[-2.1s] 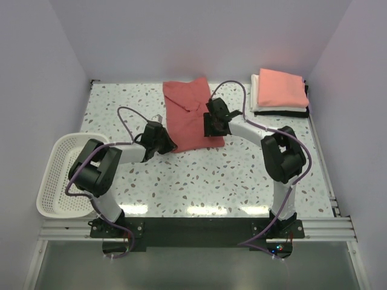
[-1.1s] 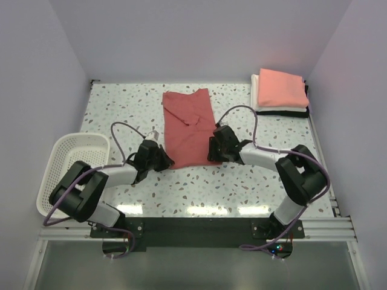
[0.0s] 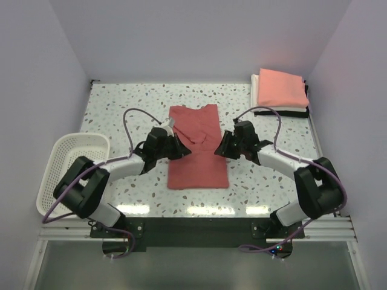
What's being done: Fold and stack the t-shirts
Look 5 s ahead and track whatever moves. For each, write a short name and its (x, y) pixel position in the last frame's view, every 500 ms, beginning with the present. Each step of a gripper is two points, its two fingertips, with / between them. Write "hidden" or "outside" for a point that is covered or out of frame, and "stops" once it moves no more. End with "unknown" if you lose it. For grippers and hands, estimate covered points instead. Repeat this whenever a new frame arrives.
red t-shirt: (197, 148) (197, 148) (197, 148) (197, 148) (197, 148) (197, 148) (197, 148) (198, 150) (199, 156) (200, 151) (200, 140)
robot's left gripper: (190, 151)/(190, 151) (185, 148)/(185, 148) (179, 144)/(180, 143) (165, 161)/(170, 159) (166, 187)/(172, 186) (167, 188)/(172, 186) (169, 186)/(171, 185) (170, 188)/(171, 187) (170, 195)/(171, 195) (174, 176)/(174, 176) (177, 142)/(177, 142)
robot's right gripper: (215, 153)/(220, 155) (219, 148)/(223, 150) (221, 149)/(224, 151) (228, 165)/(233, 168) (226, 189)/(231, 191) (225, 187)/(230, 189) (224, 184)/(229, 186) (226, 185)/(226, 185) (231, 192)/(231, 192) (231, 172)/(231, 172) (224, 141)/(224, 141)

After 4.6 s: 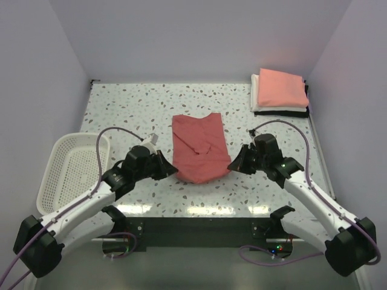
red t-shirt: (200, 148) (199, 137) (196, 124) (189, 115) (188, 115) (191, 119) (202, 141) (210, 164) (212, 170) stops
robot's left gripper: (176, 169)/(177, 169) (178, 131)/(179, 131) (175, 100)/(176, 100) (159, 98)/(161, 95) (153, 105)/(155, 102) (157, 110)/(159, 107) (169, 139)/(172, 137) (177, 148)/(182, 147) (181, 150)/(187, 149) (182, 150)/(188, 149) (186, 147)/(188, 146)
robot's right gripper: (229, 167)/(229, 167) (222, 130)/(222, 130) (214, 98)/(215, 99) (213, 93)/(221, 98) (188, 102)/(199, 102) (187, 120)/(200, 118) (204, 159)/(218, 156) (210, 163)/(228, 161) (230, 147)/(244, 150) (229, 148)/(237, 150) (230, 149)/(233, 150)

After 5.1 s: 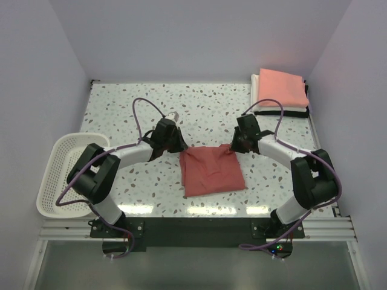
red t-shirt: (212, 170) (210, 167) (204, 164) (202, 163) (202, 163) (202, 163) (203, 163) (200, 161) (198, 159) stops
robot's left gripper: (186, 147)/(187, 146) (182, 143)/(182, 143) (171, 146)/(171, 146) (161, 144)/(167, 142) (202, 149)/(203, 149) (211, 170)/(211, 170) (208, 165)/(209, 165) (191, 153)/(192, 153) (186, 149)/(187, 149) (193, 145)/(194, 144) (205, 168)/(205, 168)
robot's right gripper: (230, 148)/(233, 149) (235, 142)/(235, 142) (227, 133)/(229, 134) (223, 125)/(233, 127) (213, 134)/(216, 135) (208, 134)/(211, 134) (211, 127)/(223, 130) (225, 148)/(237, 152) (219, 175)/(229, 176) (223, 158)/(235, 161) (217, 154)/(227, 157)

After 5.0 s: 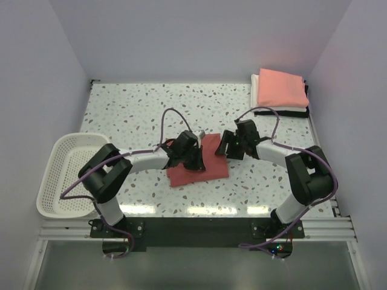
red t-shirt: (197, 159) (197, 162) (201, 158) (214, 138) (230, 110) (242, 94) (257, 85) (267, 82) (275, 81) (279, 81) (280, 84)
robot's left gripper: (205, 169)/(205, 169) (207, 170)/(207, 170) (200, 151)/(200, 151) (180, 140)/(180, 140) (175, 150)/(175, 150) (171, 162)/(171, 162) (171, 164)/(171, 164) stops
robot's right gripper: (216, 153)/(226, 157) (210, 154)/(218, 155) (216, 153)/(216, 153) (228, 127)/(229, 127) (246, 87)/(246, 87) (258, 73)/(259, 73) (269, 61)/(270, 61) (274, 60)/(274, 60) (283, 57)/(283, 57) (288, 61)/(295, 60) (283, 63)/(303, 63)

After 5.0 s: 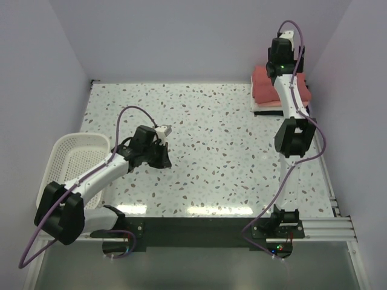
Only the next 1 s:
robot's left gripper: (171, 165)/(171, 165) (164, 157)/(164, 157) (160, 153)/(160, 153)
robot's right gripper: (282, 64)/(303, 64) (259, 88)/(281, 93) (224, 139)/(245, 139)

